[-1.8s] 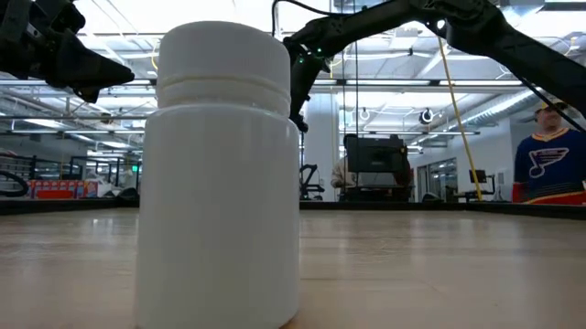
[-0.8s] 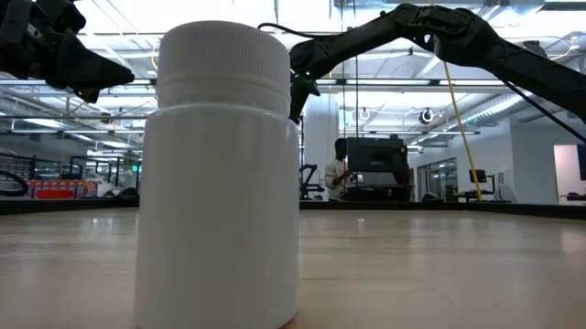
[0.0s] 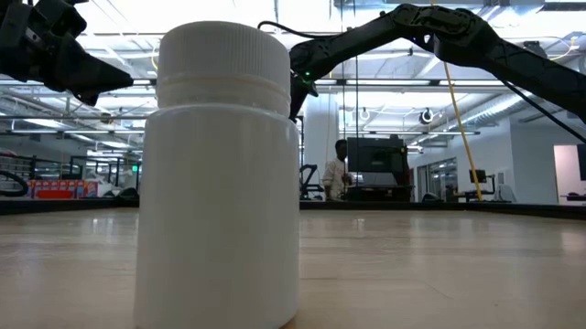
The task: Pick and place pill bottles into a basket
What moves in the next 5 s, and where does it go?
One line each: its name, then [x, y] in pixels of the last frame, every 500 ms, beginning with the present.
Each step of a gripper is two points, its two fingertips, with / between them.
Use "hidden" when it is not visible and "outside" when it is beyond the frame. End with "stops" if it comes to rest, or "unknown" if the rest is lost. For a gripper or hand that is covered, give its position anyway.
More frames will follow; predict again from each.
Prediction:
robot's left gripper: [132, 83]/[129, 80] [132, 85]/[128, 82] [132, 85]/[129, 81] [137, 98]/[134, 95] [138, 98]/[135, 95] [138, 100]/[135, 97] [139, 94]/[136, 90] [139, 92]/[137, 88] [137, 64]/[124, 45] [132, 58]/[103, 14] [55, 10]/outside
robot's right gripper: [244, 169]/[253, 170] [259, 147]/[267, 144] [263, 80]/[263, 80] [287, 49]/[287, 49] [396, 64]/[396, 64] [438, 78]/[438, 78] [443, 97]/[443, 97] stops

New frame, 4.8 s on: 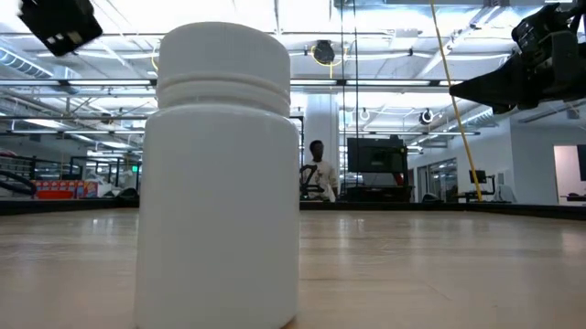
robot's left gripper: [88, 33]/outside outside outside outside outside outside outside outside outside outside outside

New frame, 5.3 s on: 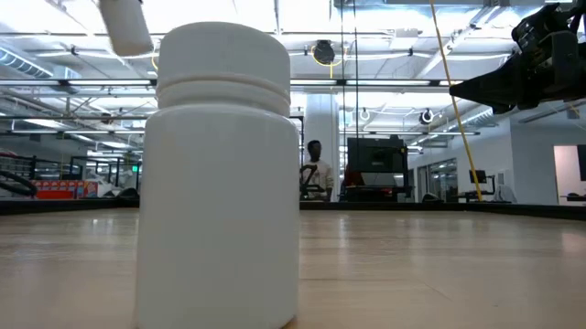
robot's left gripper: [138, 8]/[121, 1] [177, 45]/[173, 45] [203, 70]/[204, 69] [217, 122]/[218, 121] [218, 140]/[220, 138] [210, 162]/[212, 161] [207, 169]/[209, 168] [204, 175]/[206, 174] [204, 175]/[208, 174] [203, 173]/[208, 172] [204, 130]/[210, 126]

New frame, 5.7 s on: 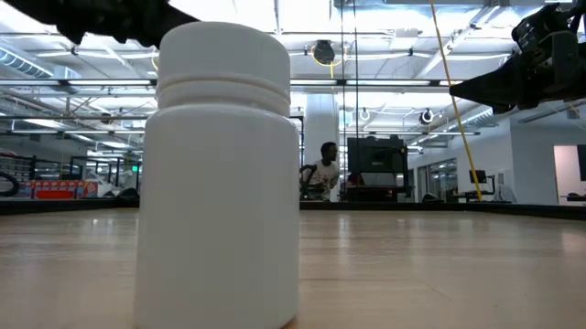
robot's left gripper: [203, 29]/[203, 29] [192, 73]/[192, 72] [182, 59]/[182, 59] [173, 40]/[168, 34] [157, 26]/[153, 22] [148, 24]/[145, 21] [136, 66]/[133, 64] [134, 69]/[131, 68] [130, 72]/[127, 70] stops
robot's right gripper: [443, 97]/[443, 97] [441, 79]/[441, 80] [448, 30]/[448, 30] outside/[366, 5] outside outside/[213, 10] outside/[228, 47] outside/[209, 62] [132, 6]/[185, 109] [145, 82]/[186, 143] [165, 110]/[182, 136]

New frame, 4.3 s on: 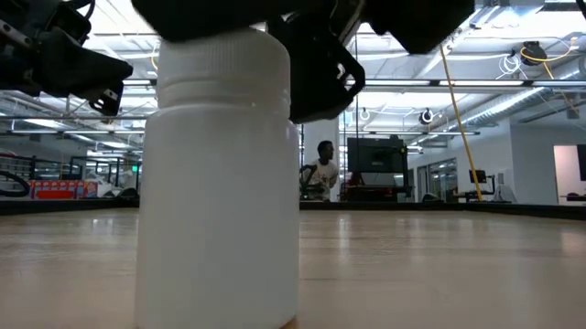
white pill bottle: [218, 180] [217, 181] [218, 180] [225, 137] [233, 94] [240, 50] [250, 57] [253, 65] [252, 111] [253, 140] [254, 158]
robot's right gripper: [133, 63]/[184, 140] [161, 104]/[185, 140] [170, 112]/[186, 133] outside/[228, 14] outside [230, 31]/[241, 35] [241, 49]/[251, 54] [251, 44]/[260, 49] [245, 104]/[254, 107] [246, 128]/[254, 131] [244, 144]/[253, 147]

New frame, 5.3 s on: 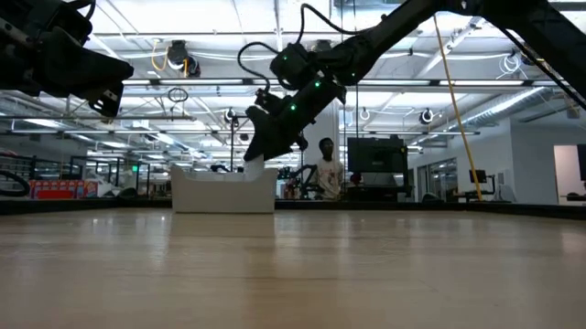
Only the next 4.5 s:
robot's right gripper: [246, 154]/[254, 156] [246, 167]/[255, 168] [245, 167]/[255, 169] [245, 166]/[256, 168] [245, 134]/[255, 136] [237, 77]/[237, 77] [281, 39]/[281, 39] [377, 81]/[377, 81] [427, 89]/[427, 89] [447, 86]/[447, 86]

